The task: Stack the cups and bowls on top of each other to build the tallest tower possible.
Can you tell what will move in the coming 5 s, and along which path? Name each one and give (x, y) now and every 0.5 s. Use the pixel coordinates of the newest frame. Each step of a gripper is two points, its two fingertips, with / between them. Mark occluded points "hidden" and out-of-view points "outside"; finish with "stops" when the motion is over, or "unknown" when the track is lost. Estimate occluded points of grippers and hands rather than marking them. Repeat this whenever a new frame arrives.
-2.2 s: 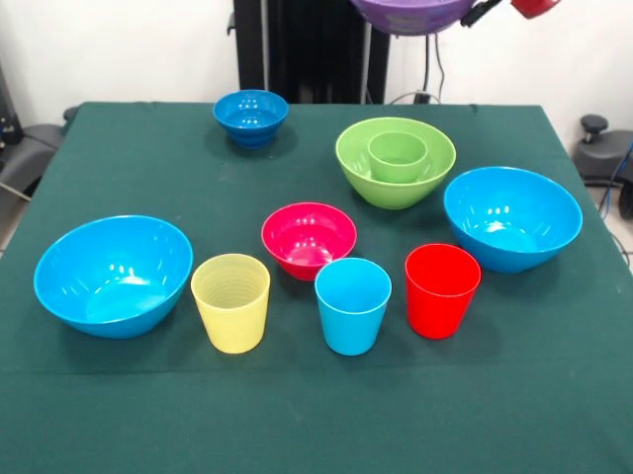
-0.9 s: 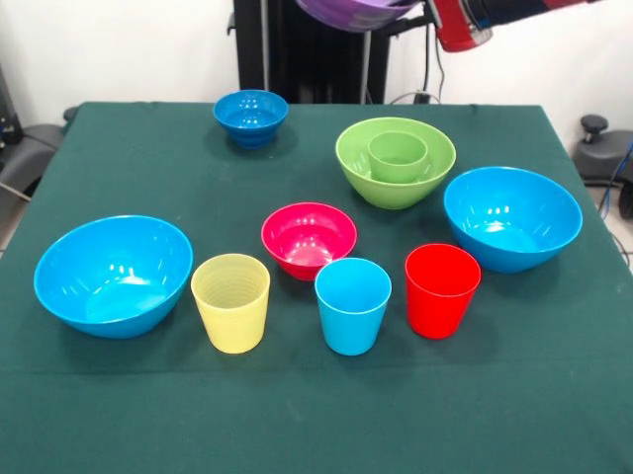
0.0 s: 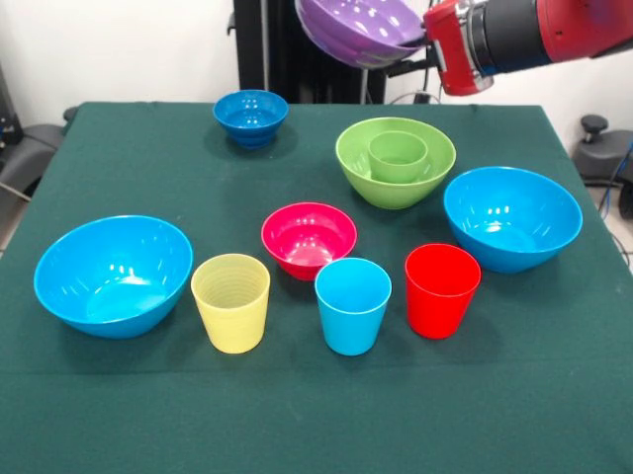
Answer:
purple bowl: (360, 22) (365, 36) (376, 46) (385, 78) (399, 107) (408, 107) (413, 114) (418, 116) (420, 113) stops
gripper: (384, 71)/(384, 70) (390, 83)/(389, 83) (405, 94)/(404, 93) (417, 124)/(417, 124) (435, 148)/(434, 148) (449, 147)/(449, 146) (453, 149)/(452, 148) (459, 152)/(459, 151) (462, 147)/(461, 146) stops

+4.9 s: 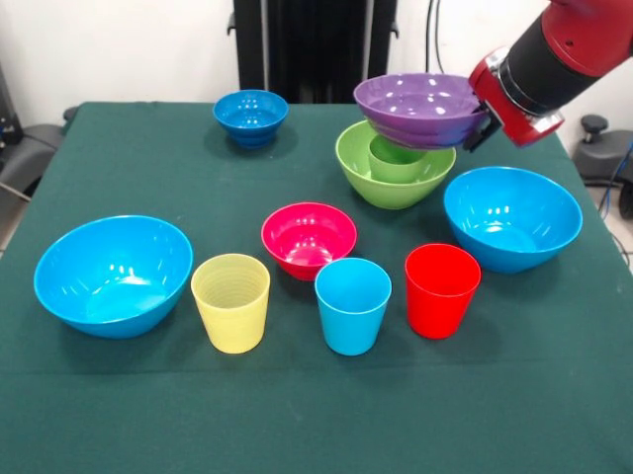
purple bowl: (422, 111) (423, 103) (423, 96) (415, 89) (406, 86) (397, 83) (389, 80) (355, 111) (323, 122) (304, 129) (304, 129)
green cup: (397, 164) (397, 164) (397, 164) (397, 164) (397, 164) (397, 164) (397, 164) (413, 161) stops
gripper: (463, 145)/(463, 144) (465, 136)/(464, 136) (466, 130)/(466, 129) (457, 124)/(457, 124) (446, 121)/(446, 120) (438, 119)/(438, 119) (429, 117)/(428, 116) (433, 128)/(416, 103) (427, 126)/(408, 98) (426, 126)/(407, 97) (412, 153)/(390, 127)

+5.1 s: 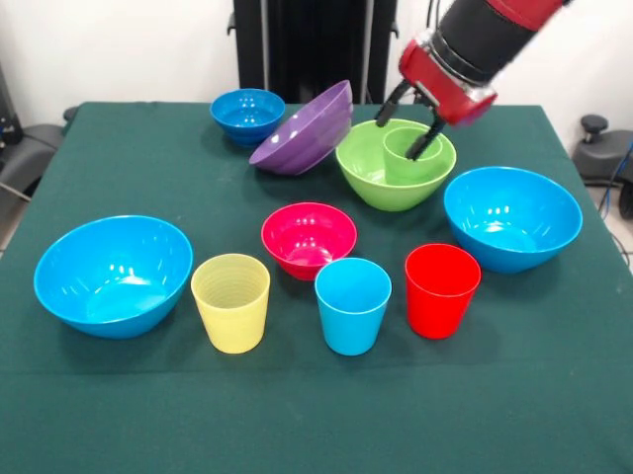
gripper: (407, 155)/(384, 129) (383, 72)/(361, 51) outside outside outside outside outside (459, 29)/(426, 20) (404, 76)/(373, 65) (392, 78)/(363, 66) (386, 70)/(356, 57)

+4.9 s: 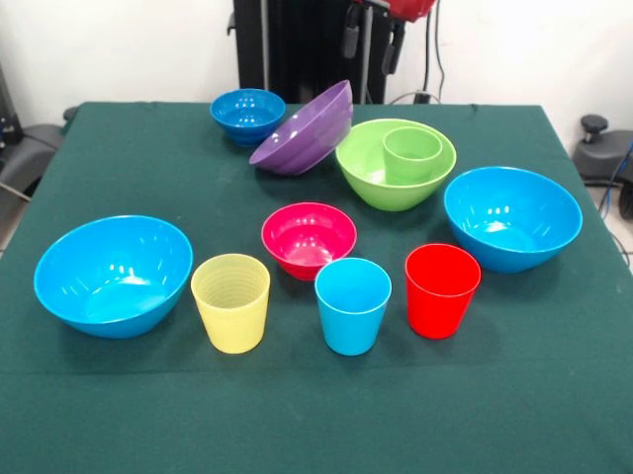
gripper: (385, 73)/(356, 60) (395, 58)/(365, 44) (408, 40)/(376, 25) (416, 36)/(382, 22) (416, 49)/(381, 34) (407, 60)/(373, 43) (392, 102)/(359, 83) (380, 133)/(349, 113) (377, 140)/(348, 121) (373, 152)/(345, 133) (369, 154)/(342, 136)

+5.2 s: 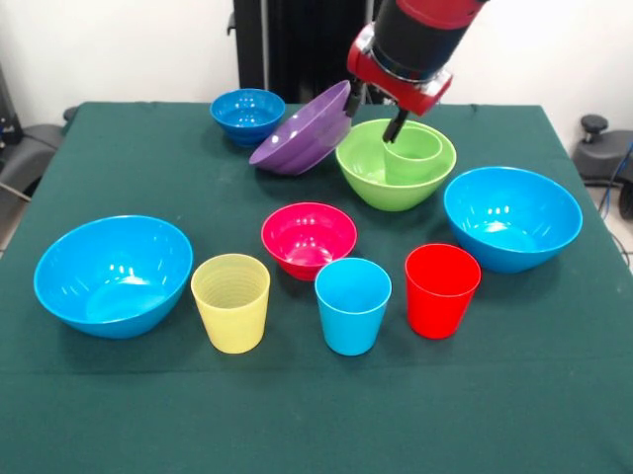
gripper: (382, 141)/(354, 122) (395, 130)/(366, 109) (406, 121)/(378, 98) (395, 114)/(368, 90) (401, 99)/(373, 75) (410, 97)/(382, 73) (415, 96)/(387, 73) (411, 93)/(382, 69) (403, 93)/(375, 69) (390, 106)/(361, 84) (394, 37)/(367, 18)

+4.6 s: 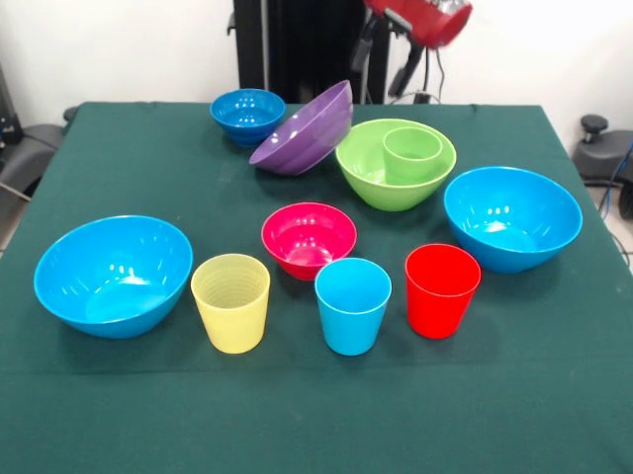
gripper: (389, 90)/(362, 69) (395, 13)/outside outside (308, 0)/outside (315, 51)/(290, 38) (340, 79)/(312, 65) (339, 99)/(311, 86) (285, 85)/(259, 73) (276, 58)/(250, 45) (304, 72)/(277, 59) (334, 99)/(308, 86)

